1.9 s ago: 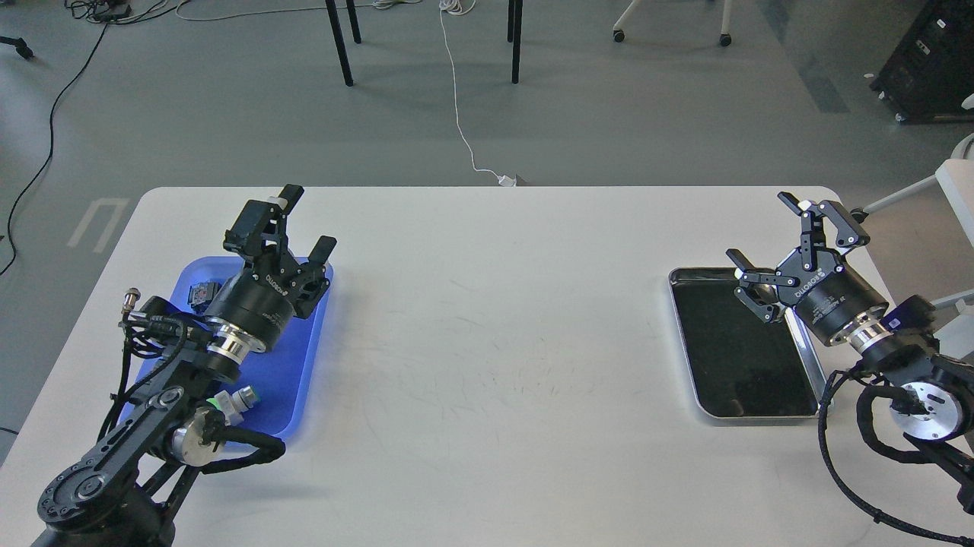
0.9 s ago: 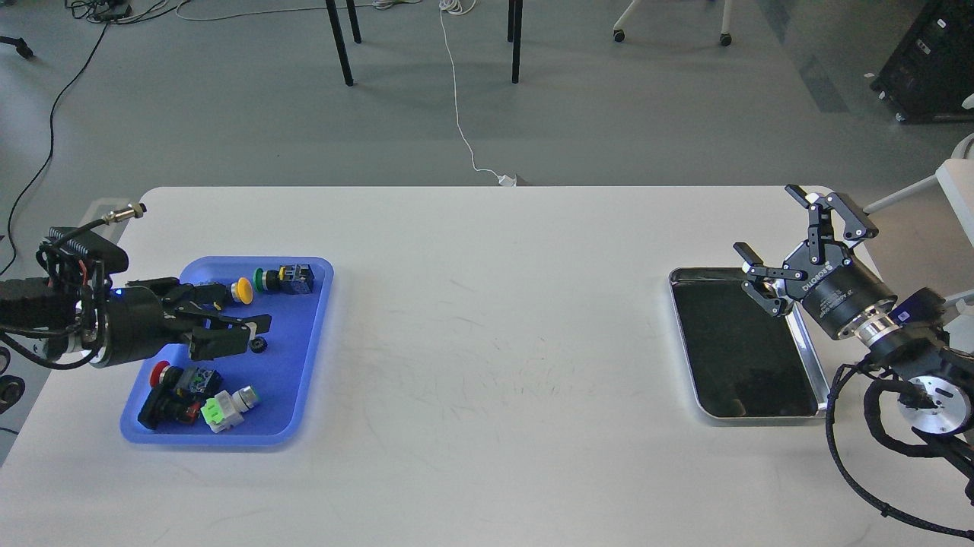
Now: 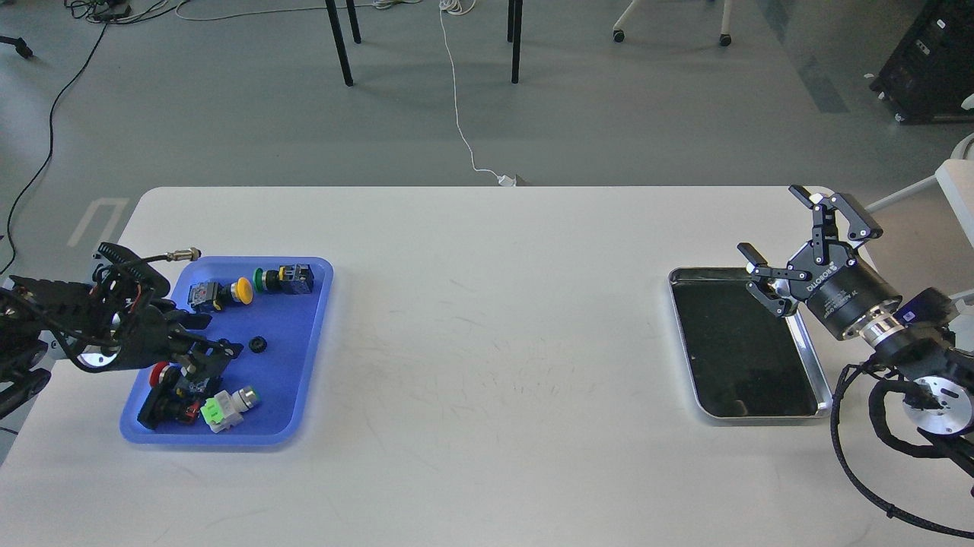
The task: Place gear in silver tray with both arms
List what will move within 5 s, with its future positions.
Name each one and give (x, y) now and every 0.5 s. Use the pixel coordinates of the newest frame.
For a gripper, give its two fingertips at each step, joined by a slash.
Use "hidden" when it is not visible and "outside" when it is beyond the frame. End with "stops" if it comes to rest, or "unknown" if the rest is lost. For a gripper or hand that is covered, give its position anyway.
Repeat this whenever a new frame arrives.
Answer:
small black gear: (224, 346) (224, 346) (226, 346) (233, 332) (321, 297) (462, 262) hidden hidden hidden hidden (502, 366)
robot's left gripper: (239, 350)/(209, 325) (240, 351)/(212, 329) (233, 355)/(221, 346) (229, 342)/(222, 336) (286, 285)/(279, 278) (472, 262)/(467, 251) (546, 336)/(544, 324) (523, 355)/(520, 343) (516, 370)/(513, 356) (517, 391)/(508, 342) (651, 283)/(605, 260)
robot's right gripper: (792, 189)/(744, 241) (794, 186)/(745, 239) (797, 186)/(748, 238) (801, 182)/(751, 235) (801, 181)/(751, 234) (804, 180)/(753, 233) (810, 185)/(760, 238) stops

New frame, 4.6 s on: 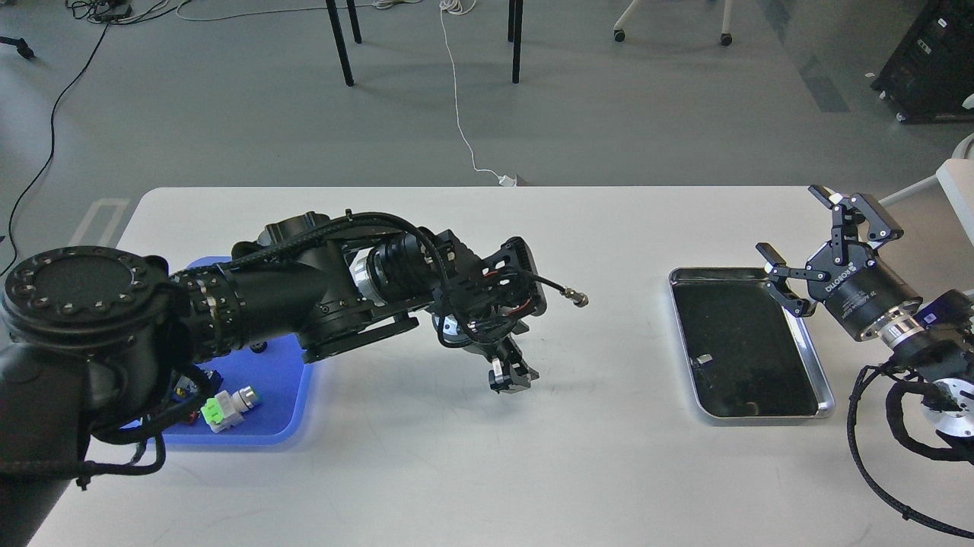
robot's left gripper: (535, 380)/(522, 329) (615, 203)/(576, 220) (388, 145)/(400, 196) (263, 173)/(305, 223) (252, 186)/(298, 235) (253, 192)/(299, 241) (254, 193)/(300, 242) (256, 199)/(302, 247) (256, 201)/(302, 249) (251, 204)/(298, 252) (244, 202)/(292, 250)
robot's right gripper: (812, 188)/(762, 241) (808, 189)/(758, 242) (780, 188)/(742, 244) (672, 161)/(675, 210) (559, 320)/(594, 290) (520, 380)/(537, 325) (501, 392)/(511, 337) (507, 395)/(518, 347) (500, 388)/(512, 348) (496, 390)/(503, 367) (510, 372)/(512, 365)

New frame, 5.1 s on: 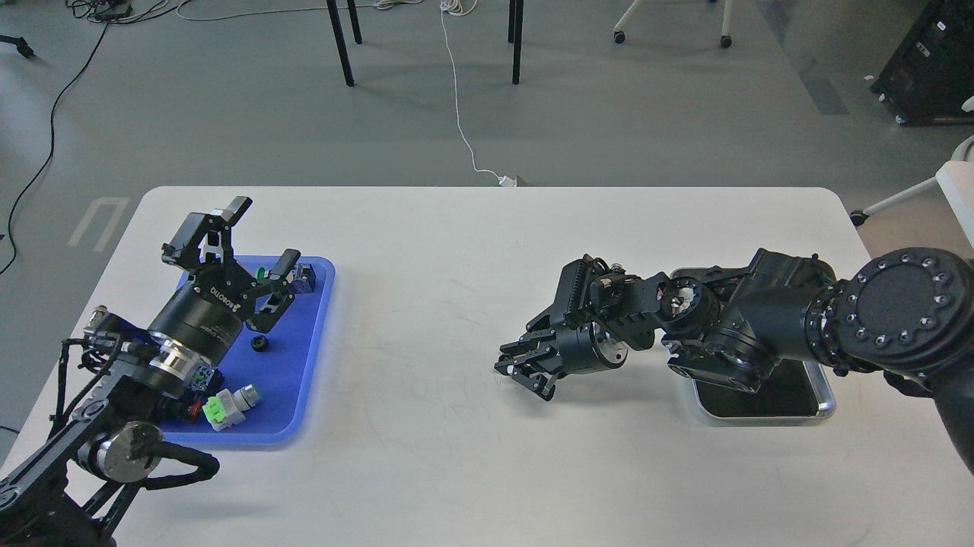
small black gear: (502, 366) (495, 325) (641, 293) (749, 315) (743, 320) (729, 327) stops
robot's left gripper: (244, 202)/(292, 250) (244, 201)/(292, 249) (252, 197)/(301, 246) (263, 200)/(311, 249) (262, 200)/(309, 249) (260, 200)/(307, 249) (237, 187)/(289, 235) (239, 187)/(262, 233) (274, 324)/(231, 291) (279, 342)/(249, 313) (273, 350)/(247, 329)
robot's right gripper: (512, 373)/(514, 366) (493, 330)/(495, 321) (662, 295)/(664, 287) (773, 321)/(777, 312) (735, 320)/(741, 309) (722, 335)/(747, 288) (638, 197)/(674, 196) (689, 162)/(663, 214) (717, 199)/(676, 249) (713, 200)/(675, 251) (724, 200)/(685, 250)

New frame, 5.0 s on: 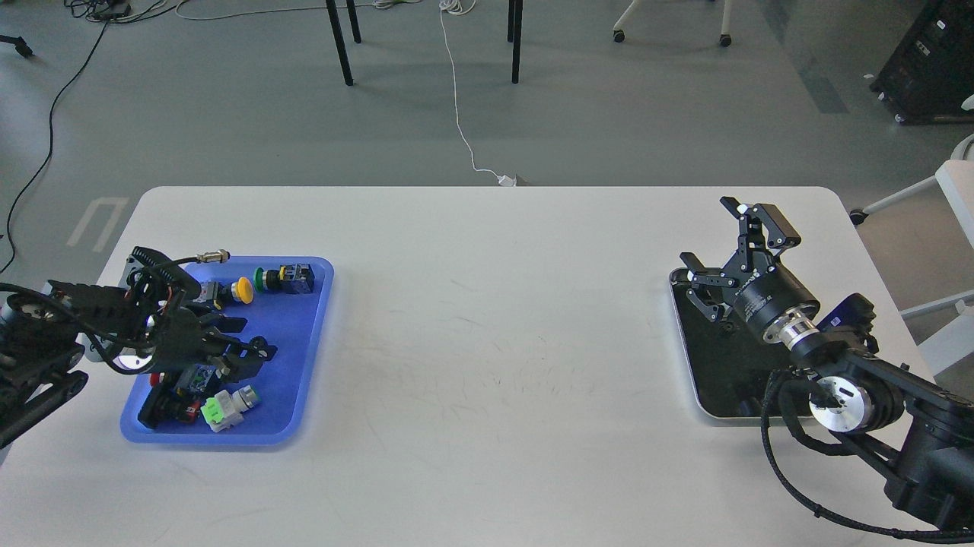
small black gear: (257, 345) (257, 345) (311, 279) hidden hidden hidden hidden hidden (531, 398) stops
robot's left gripper: (272, 350)/(247, 329) (266, 346)/(256, 338) (308, 278)/(299, 268) (488, 306)/(483, 291) (581, 361)/(578, 345) (561, 373)/(558, 358) (537, 405)/(534, 389) (539, 422)/(531, 367) (627, 299)/(587, 263) (403, 173)/(407, 218) (262, 192)/(296, 240)
robot's right gripper: (724, 200)/(685, 250) (723, 201)/(685, 252) (726, 197)/(687, 248) (737, 208)/(692, 257) (751, 211)/(704, 261) (752, 211)/(705, 260) (754, 209)/(707, 258) (755, 209)/(708, 258) (765, 200)/(718, 251) (714, 203)/(682, 258) (587, 239)/(610, 268)

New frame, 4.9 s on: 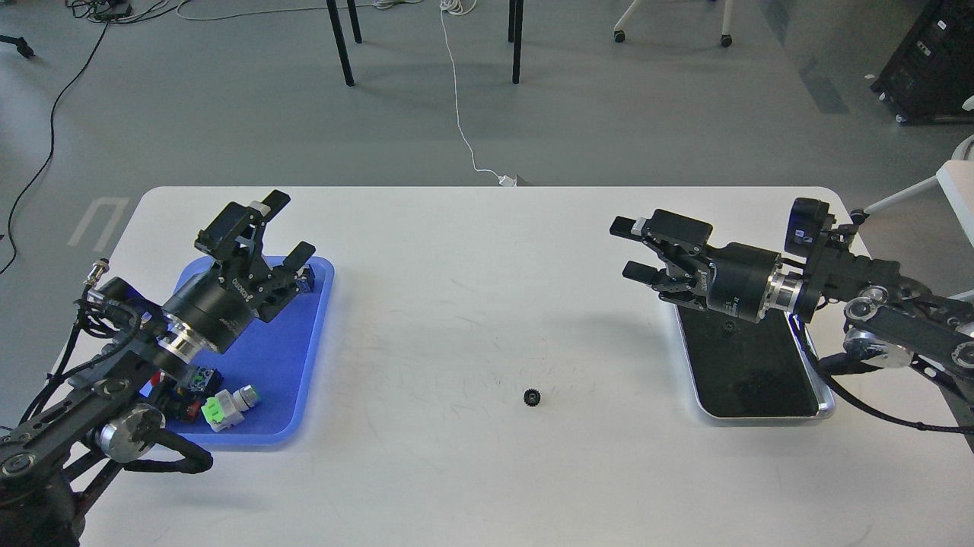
small black gear: (531, 398) (531, 398) (531, 398) (531, 398) (531, 398) (531, 398) (531, 398) (545, 366) (563, 326) (668, 307) (735, 336)
robot's left gripper: (269, 194)/(300, 242) (221, 181)/(264, 229) (224, 183)/(267, 231) (215, 177)/(261, 226) (216, 177)/(263, 225) (219, 177)/(266, 225) (224, 178)/(271, 226) (224, 178)/(271, 226) (224, 179)/(272, 226) (231, 180)/(279, 227) (234, 182)/(281, 229)
robot's right gripper: (599, 233)/(616, 268) (518, 337)/(552, 299) (512, 400)/(526, 342) (512, 424)/(520, 368) (527, 417)/(532, 376) (530, 415)/(533, 388) (530, 416)/(533, 390) (531, 411)/(533, 400) (548, 354)/(550, 345) (693, 299)/(697, 291) (757, 355)/(762, 347)

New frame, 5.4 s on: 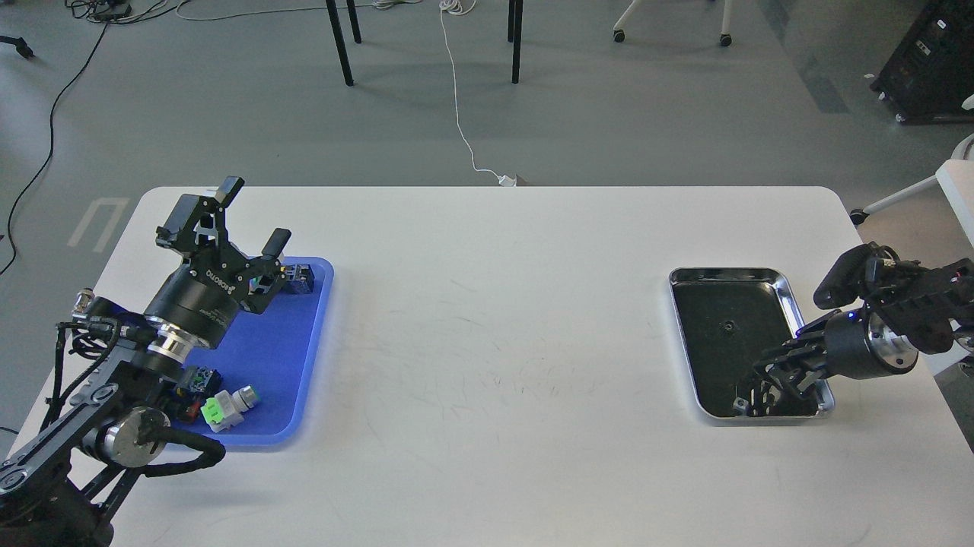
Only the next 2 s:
robot's left gripper: (235, 183)/(282, 230) (234, 182)/(281, 229) (232, 181)/(279, 228) (249, 187)/(294, 234) (268, 185)/(307, 231)
robot's right gripper: (762, 372)/(768, 364) (738, 379)/(745, 369) (709, 355)/(742, 318) (653, 104)/(673, 140) (667, 118)/(638, 176)

